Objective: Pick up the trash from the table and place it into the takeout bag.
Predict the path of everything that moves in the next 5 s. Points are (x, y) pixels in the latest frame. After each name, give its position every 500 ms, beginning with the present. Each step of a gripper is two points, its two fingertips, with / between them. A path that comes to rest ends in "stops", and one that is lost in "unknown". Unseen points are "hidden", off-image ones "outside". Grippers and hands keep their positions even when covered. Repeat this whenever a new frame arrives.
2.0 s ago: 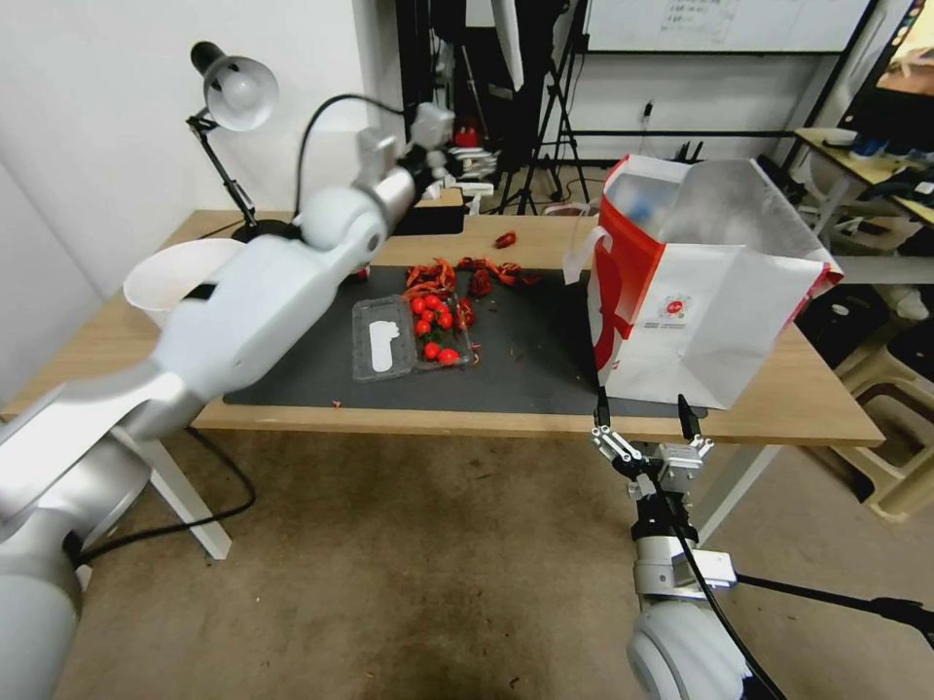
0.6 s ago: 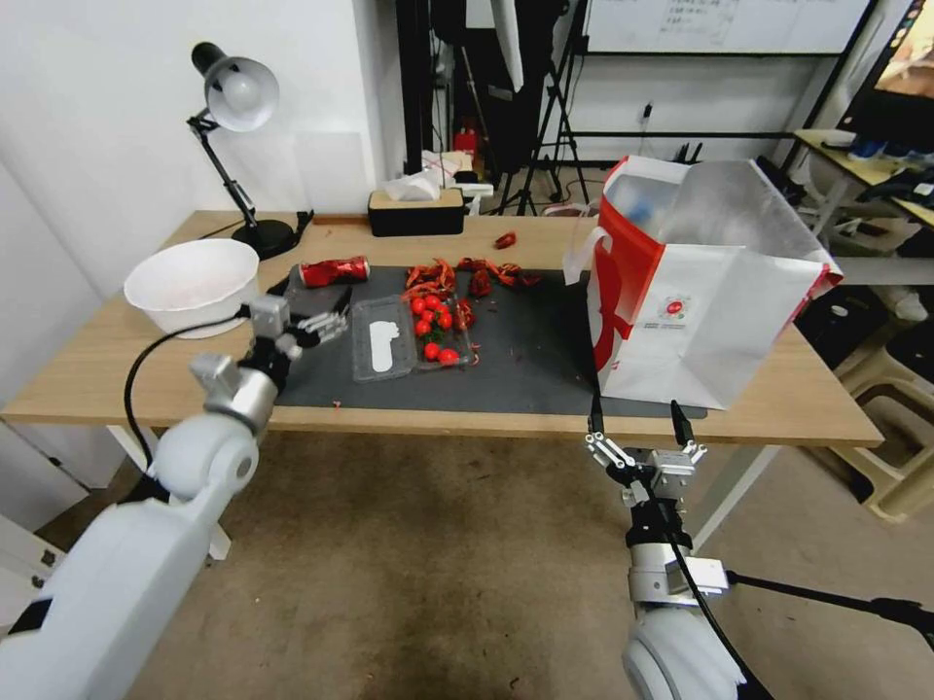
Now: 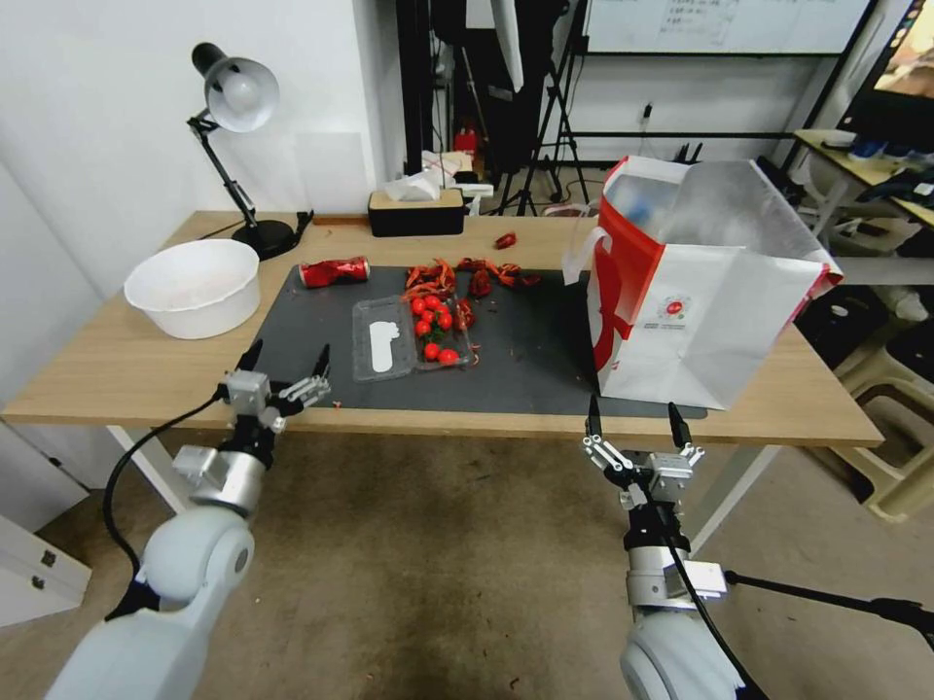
robot's left gripper: (276, 320)/(337, 327) (248, 382)/(314, 385) (250, 380)/(316, 384) (260, 358)/(326, 365) (276, 324)/(337, 338) (289, 246)/(339, 272) (319, 229)/(354, 266) (328, 238)/(355, 277) (320, 246)/(345, 283) (334, 250)/(356, 282) (339, 259)/(351, 277)

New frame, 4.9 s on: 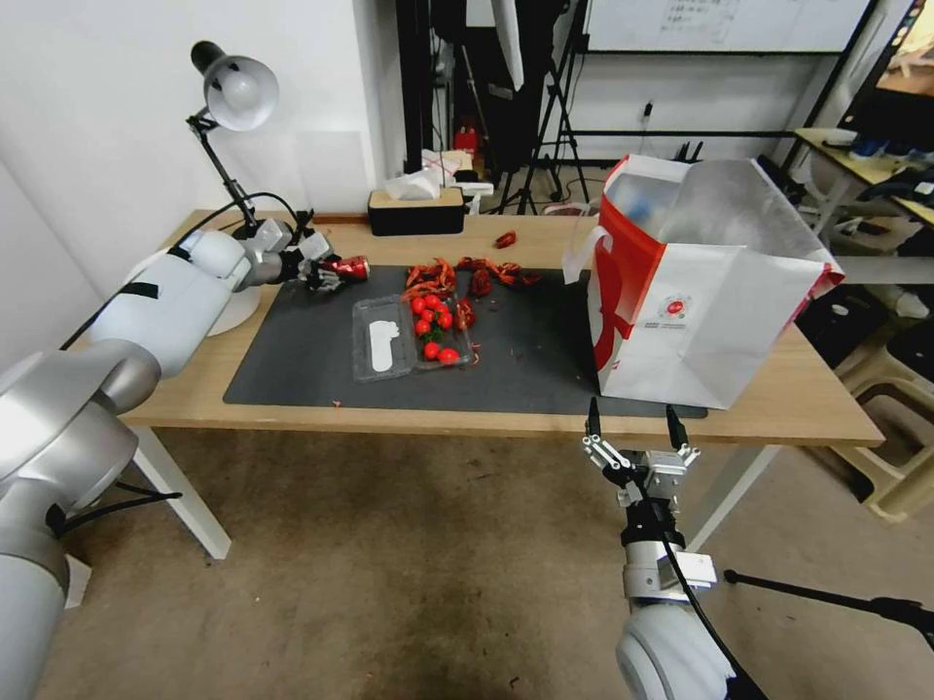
crushed red soda can: (334, 271) (336, 271) (345, 259) (441, 172) (594, 129) hidden hidden hidden hidden hidden hidden
robot's left gripper: (339, 259)/(351, 277) (341, 266)/(346, 273) (350, 254)/(350, 255) (439, 158)/(439, 158) (608, 104)/(608, 105) (711, 146)/(711, 147) (699, 171)/(707, 191) (645, 105)/(677, 154) (547, 105)/(592, 143) (376, 144)/(431, 158) (310, 239)/(367, 250)

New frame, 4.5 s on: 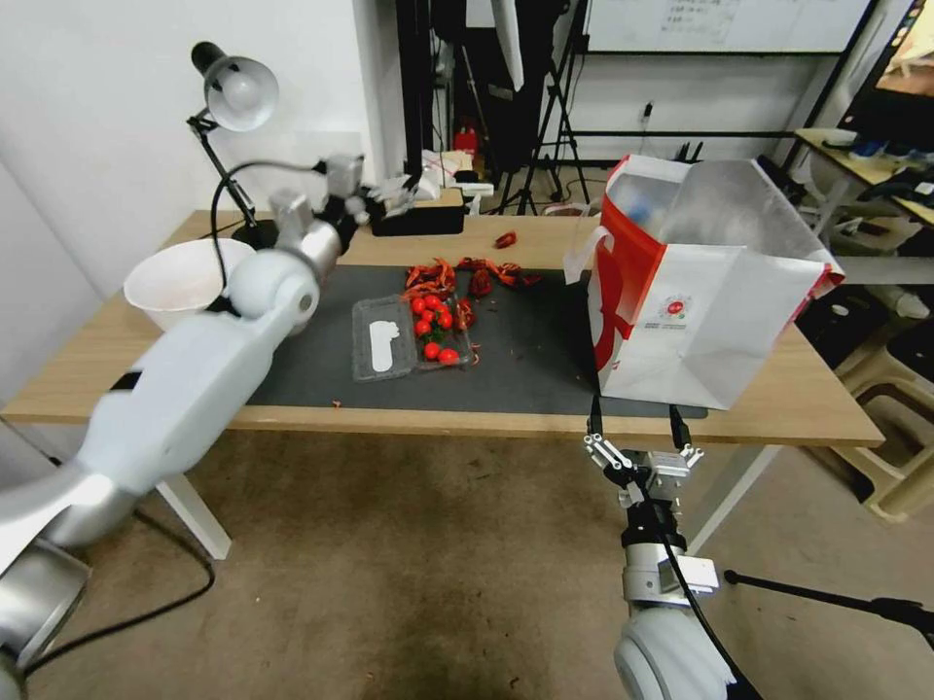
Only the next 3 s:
robot's left gripper: (376, 144)/(431, 158) (310, 239)/(367, 250) (294, 294)/(353, 304) (277, 347)/(341, 358) (255, 375)/(321, 382) (243, 385)/(309, 391) (244, 383)/(311, 390)

